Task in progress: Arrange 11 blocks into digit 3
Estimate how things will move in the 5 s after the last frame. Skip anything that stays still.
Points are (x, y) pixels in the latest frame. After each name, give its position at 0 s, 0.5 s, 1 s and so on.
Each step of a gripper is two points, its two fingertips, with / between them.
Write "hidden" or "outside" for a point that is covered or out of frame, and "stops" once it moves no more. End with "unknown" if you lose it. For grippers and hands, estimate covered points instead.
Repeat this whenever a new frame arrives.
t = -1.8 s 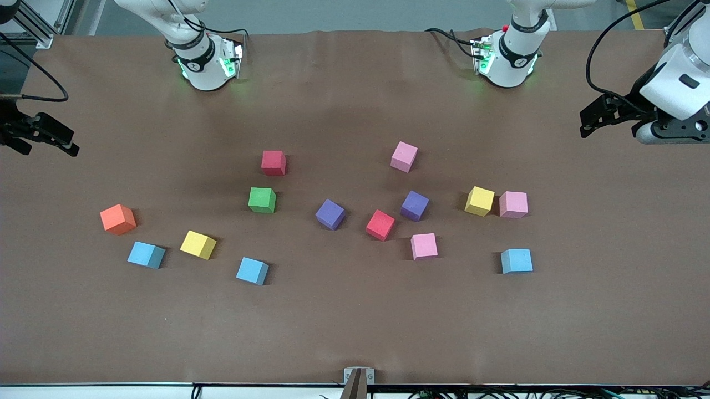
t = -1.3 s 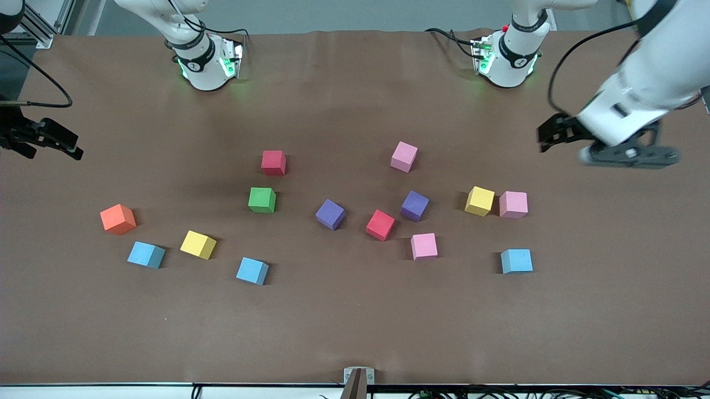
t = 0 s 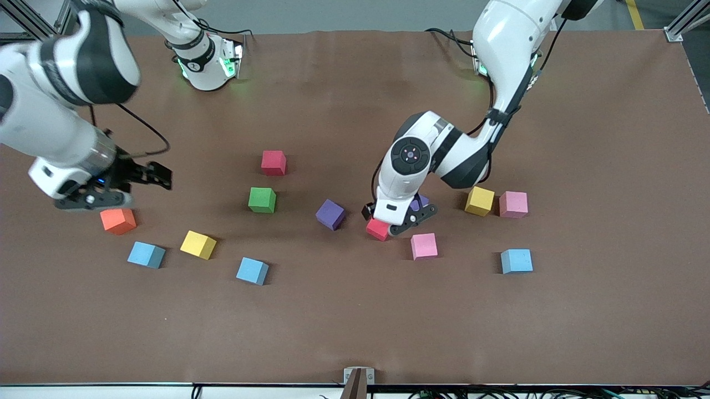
red cube: (380, 225) (380, 225) (380, 225) (366, 197) (358, 157) (355, 146) (352, 143) stops
robot's left gripper: (374, 214)/(401, 199) (374, 227)/(391, 205) (376, 229)/(388, 212) (360, 202)/(374, 190) (348, 155)/(364, 148) (345, 143)/(362, 141) (343, 139)/(360, 139) (343, 139)/(360, 139) (338, 138)/(364, 138) (341, 142)/(368, 141) (354, 150)/(382, 146)
robot's right gripper: (132, 190)/(169, 187) (203, 231)/(235, 234) (233, 249)/(264, 253) (269, 229)/(299, 237) (278, 223)/(307, 232) (305, 205)/(333, 216) (316, 202)/(341, 214) (319, 201)/(344, 214) (318, 203)/(341, 216) (322, 207)/(341, 217) (325, 209)/(340, 218)

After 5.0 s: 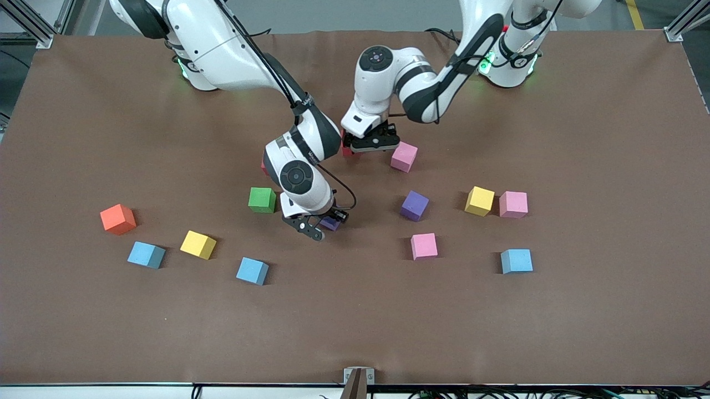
purple cube: (330, 216) (324, 216) (320, 203) (326, 195) (318, 193) (314, 180) (311, 168) (310, 162) (307, 164) (306, 161) (309, 157)
pink cube: (404, 156) hidden (404, 156) (404, 156) (404, 156) (403, 156) (396, 152) (388, 147) (382, 143) (375, 139) (373, 140)
robot's left gripper: (354, 150)/(383, 147) (396, 176)/(423, 164) (407, 170)/(422, 147) (411, 167)/(421, 142) (406, 163)/(416, 139) (404, 161)/(412, 143) (396, 154)/(402, 140) (391, 150)/(393, 136) (386, 146)/(385, 131) (378, 141)/(377, 126) (376, 143)/(376, 128)
robot's right gripper: (325, 210)/(340, 218) (315, 211)/(330, 221) (316, 191)/(327, 206) (332, 180)/(341, 197) (313, 187)/(322, 204) (314, 167)/(322, 185) (313, 156)/(319, 173) (311, 153)/(317, 169) (306, 157)/(313, 172) (303, 155)/(307, 172) (314, 143)/(317, 160)

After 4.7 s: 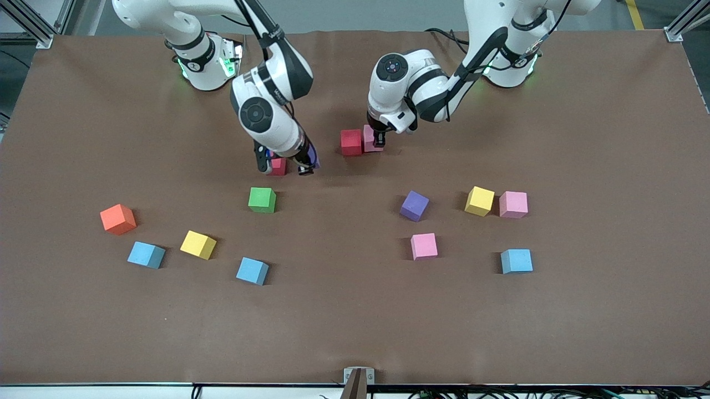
purple cube: (306, 158) (311, 156) (317, 153) (323, 150) (326, 148) (327, 147) (330, 144) stops
robot's right gripper: (308, 149)/(312, 167) (314, 148)/(315, 165) (322, 145)/(322, 161) (326, 143)/(326, 159) (330, 141)/(330, 157) (331, 140)/(331, 156) (334, 136)/(334, 152) stops

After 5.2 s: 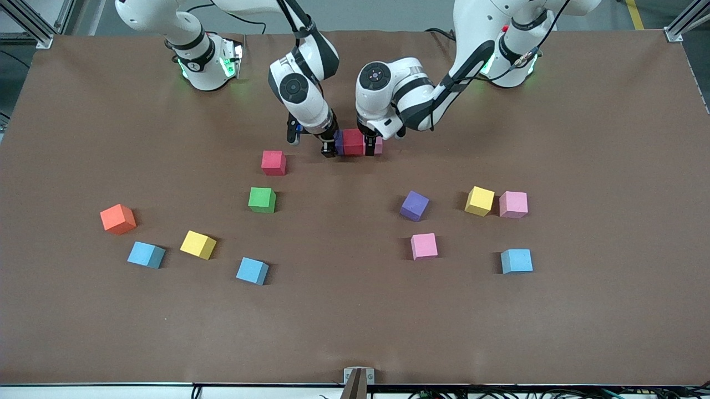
robot's left gripper: (369, 149)/(370, 124) (367, 150)/(368, 125) (364, 153)/(364, 126) (371, 181)/(373, 152) (396, 227)/(405, 198) (409, 241)/(428, 217) (411, 241)/(430, 218) (419, 247)/(438, 223) (423, 248)/(444, 225) (426, 247)/(448, 226) (428, 248)/(451, 227)
robot's right gripper: (336, 132)/(335, 152) (332, 130)/(331, 156) (331, 127)/(331, 153) (316, 134)/(318, 160) (265, 177)/(273, 203) (220, 219)/(239, 239) (201, 257)/(230, 266) (224, 264)/(254, 270) (225, 270)/(255, 274) (229, 270)/(259, 274) (234, 268)/(264, 271)

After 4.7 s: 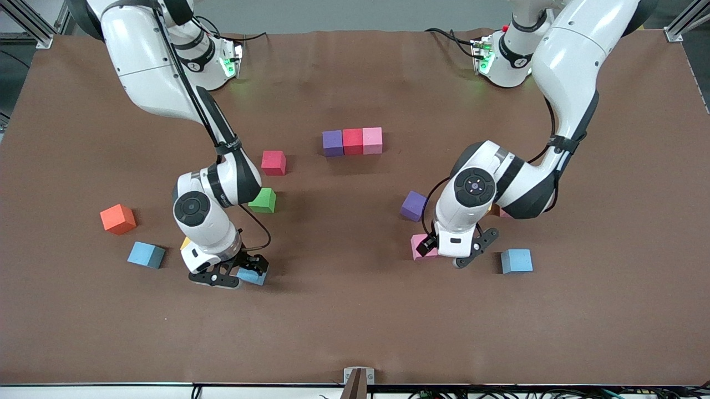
light blue cube: (252, 270) (252, 270) (252, 270) (252, 270) (252, 270) (252, 270) (252, 270) (254, 271) (275, 253) (305, 217) (324, 185)
robot's left gripper: (427, 247)/(450, 227) (428, 248)/(451, 227) (428, 248)/(451, 227) (427, 247)/(451, 227) (427, 247)/(450, 227) (426, 246)/(449, 226) (424, 245)/(448, 226) (424, 245)/(447, 225) (424, 244)/(446, 223) (423, 232)/(442, 209) (419, 216)/(435, 194)
robot's right gripper: (230, 269)/(260, 273) (235, 267)/(264, 271) (236, 269)/(265, 273) (236, 265)/(264, 269) (238, 265)/(267, 270) (239, 265)/(267, 270) (239, 268)/(267, 273) (245, 269)/(263, 272) (265, 254)/(283, 256) (296, 210)/(314, 210) (318, 185)/(335, 185)

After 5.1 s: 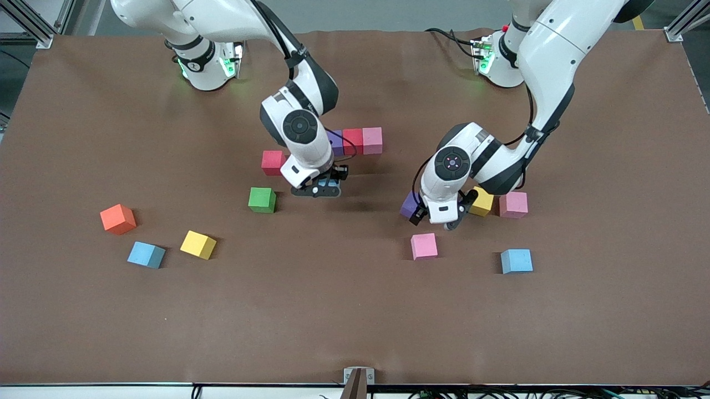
light blue cube: (327, 180) (327, 172) (327, 172) (331, 168) stops
robot's left gripper: (418, 215)/(434, 192) (414, 214)/(427, 191) (415, 211)/(423, 197) stops
robot's right gripper: (319, 181)/(337, 181) (320, 171)/(337, 171) (320, 172)/(337, 172) (323, 168)/(340, 167) (324, 165)/(340, 164) (324, 164)/(340, 163) (323, 165)/(339, 164) (324, 163)/(341, 162) (324, 163)/(340, 162) (318, 161)/(343, 160) (319, 162)/(348, 163)

